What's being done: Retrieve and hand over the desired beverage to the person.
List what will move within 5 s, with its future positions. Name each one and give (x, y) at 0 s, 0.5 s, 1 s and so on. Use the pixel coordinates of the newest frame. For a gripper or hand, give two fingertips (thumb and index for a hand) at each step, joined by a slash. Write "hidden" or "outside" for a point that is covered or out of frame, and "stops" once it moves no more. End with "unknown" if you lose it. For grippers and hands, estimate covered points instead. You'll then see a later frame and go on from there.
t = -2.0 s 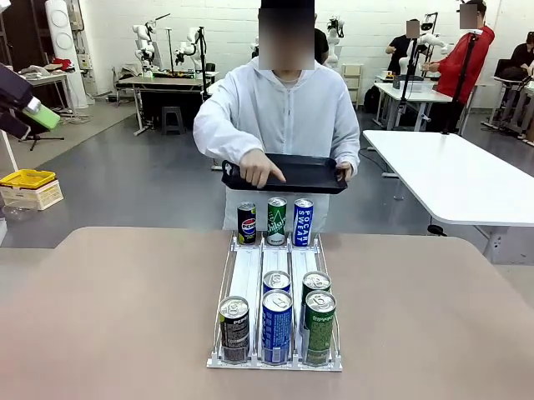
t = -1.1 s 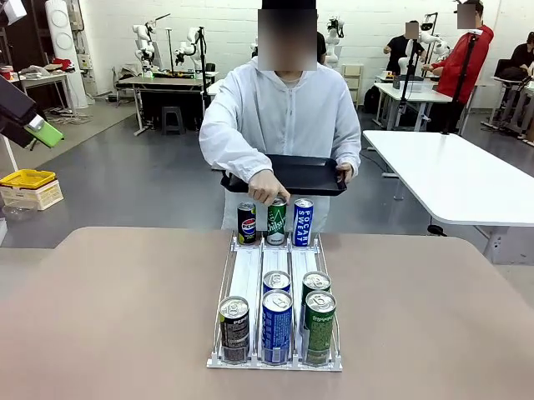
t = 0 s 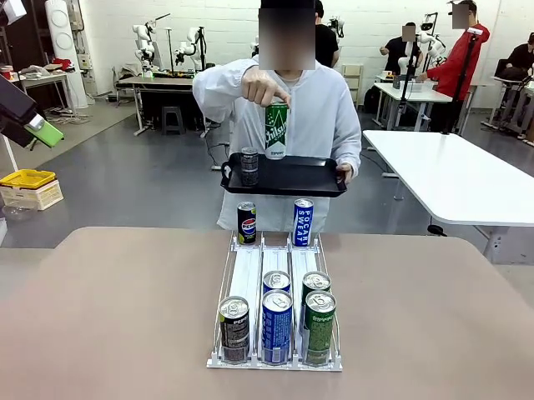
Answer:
green Chilsung cider can: (276, 131) (276, 137) (276, 169) (275, 207) (275, 222) stops
black serving tray: (284, 177) (284, 176) (284, 177) (285, 178) (284, 179) (281, 179) (275, 179) (273, 179) (275, 178) (280, 175) (282, 173)
black Pepsi can: (249, 167) (249, 167) hidden hidden (249, 170) (246, 170) (240, 169) (238, 169) (240, 167) (244, 164) (246, 162)
hand on the left: (275, 101)/(290, 106) (275, 107)/(290, 112) (275, 141)/(289, 146) (275, 182)/(287, 187) (254, 170)/(266, 168) (229, 157)/(231, 164) (216, 163)/(214, 178) (212, 165)/(213, 179) (213, 163)/(215, 177) (218, 160)/(220, 173) (221, 158)/(222, 170)
hand on the right: (337, 168)/(341, 182) (336, 168)/(340, 181) (337, 169)/(340, 181) (338, 170)/(341, 182) (337, 171)/(341, 183) (335, 172)/(339, 185) (329, 172)/(333, 185) (327, 171)/(331, 184) (328, 170)/(332, 183) (333, 168)/(337, 180) outside
robot's right gripper: outside outside outside outside outside (455, 173)/(417, 165) (410, 234)/(358, 226) (405, 236)/(354, 228) (405, 237)/(353, 229) (381, 269)/(325, 267) (367, 281)/(313, 279)

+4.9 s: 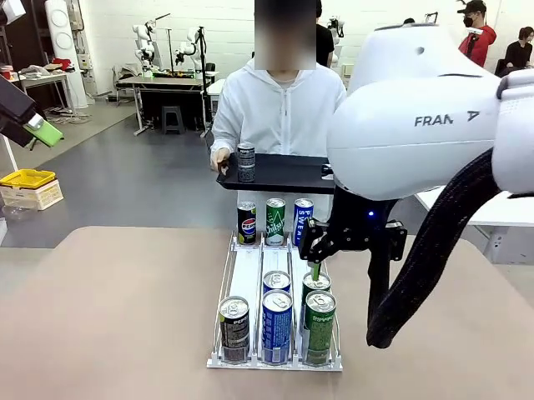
green Chilsung cider can: (319, 327) (319, 327) (319, 327) (319, 327) (319, 327) (319, 327) (320, 327) (321, 327) (321, 327) (327, 310) (346, 216)
green Chilsung cider can: (315, 306) (315, 306) (315, 306) (315, 306) (315, 306) (315, 306) (315, 306) (315, 306) (315, 306) (317, 321) (319, 327)
robot's right gripper: (371, 279)/(317, 278) (353, 289)/(302, 285) (350, 300)/(299, 296) (351, 309)/(300, 305) (352, 314)/(302, 310) (353, 313)/(303, 309) (352, 314)/(304, 310) (332, 315)/(318, 315) (337, 315)/(312, 314) (346, 293)/(314, 293) (371, 198)/(332, 196)

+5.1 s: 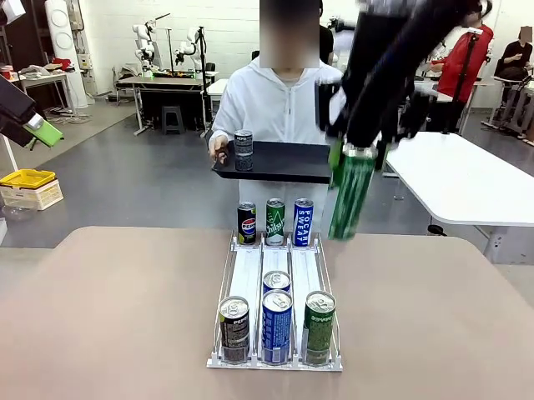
green Chilsung cider can: (350, 193) (345, 148) (342, 149) (342, 148) (342, 148) (337, 147) (326, 146) (314, 145) (302, 153) (290, 175) (286, 189)
black serving tray: (279, 162) (279, 159) (276, 183) (274, 207) (273, 209) (272, 210) (273, 210) stops
black Pepsi can: (244, 151) (242, 146) (229, 172) (220, 196) (218, 200) (217, 201) (218, 200) (220, 199) stops
hand on the left: (218, 148)/(220, 159) (214, 141)/(217, 155) (196, 165)/(201, 182) (183, 188)/(190, 207) (181, 192)/(188, 211) (180, 192)/(187, 211) (181, 192)/(188, 211) (183, 191)/(189, 210) stops
hand on the right: outside outside (352, 167)/(356, 187) (353, 186)/(358, 211) (351, 188)/(356, 214) (351, 188)/(356, 215) (353, 189)/(357, 215) (354, 189)/(359, 216) (356, 190)/(360, 216) stops
robot's right gripper: (374, 175)/(335, 172) (369, 123)/(332, 119) (366, 123)/(329, 118) (366, 122)/(329, 118) (366, 122)/(329, 118) (366, 122)/(329, 118) (366, 123)/(329, 118) (347, 119)/(314, 114) (317, 142)/(288, 139) (300, 164)/(273, 162) (301, 173)/(274, 171)

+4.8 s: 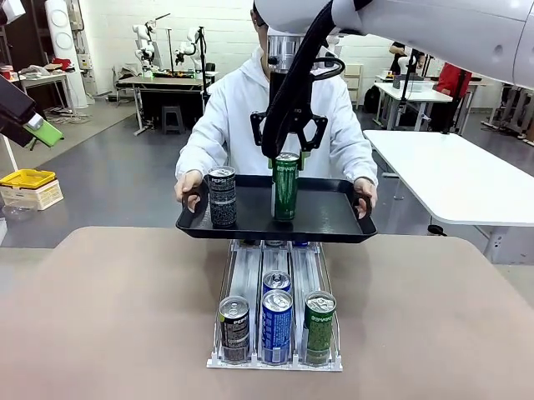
green Chilsung cider can: (285, 188) (286, 191) (286, 195) (284, 196) (288, 183) (322, 157) hidden hidden hidden hidden (465, 152)
black serving tray: (276, 209) (276, 209) (276, 209) (275, 209) (277, 195) (308, 170) (357, 156) (400, 154) (425, 159) (445, 164) (460, 170)
black Pepsi can: (223, 197) (223, 197) (222, 197) (222, 198) (228, 185) (272, 161) hidden hidden hidden hidden (485, 164)
hand on the left: (185, 190)/(193, 208) (186, 190)/(193, 208) (186, 190)/(193, 209) (187, 190)/(194, 209) (194, 175)/(199, 194) (231, 156)/(233, 172) (305, 154)/(308, 168) (362, 157)/(365, 169) (407, 165)/(407, 174) (452, 173)/(447, 181) (481, 182)/(474, 188)
hand on the right: (359, 191)/(361, 215) (358, 190)/(361, 215) (358, 190)/(360, 215) (356, 190)/(358, 215) (353, 178)/(355, 202) (367, 153)/(371, 169) outside outside outside outside outside
robot's right gripper: (300, 169)/(273, 167) (301, 175)/(274, 174) (305, 173)/(272, 172) (310, 170)/(267, 169) (320, 138)/(272, 134) (383, 149)/(326, 145) (418, 215)/(356, 211) stops

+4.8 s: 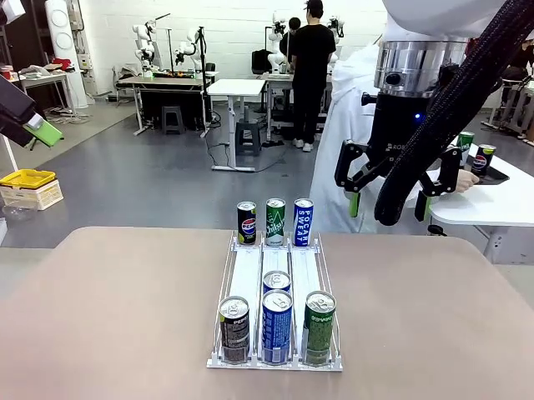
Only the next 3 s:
green Chilsung cider can: (462, 149) (470, 157) (478, 165) stops
black serving tray: (457, 168) (463, 174) (470, 180) stops
black Pepsi can: (482, 161) (490, 169) (498, 177) stops
hand on the left: (478, 178)/(471, 185) (486, 187)/(479, 194) (495, 195)/(486, 202) stops
robot's right gripper: (419, 219)/(356, 215) (420, 213)/(359, 207) (491, 188)/(447, 173) outside/(509, 195) outside outside outside

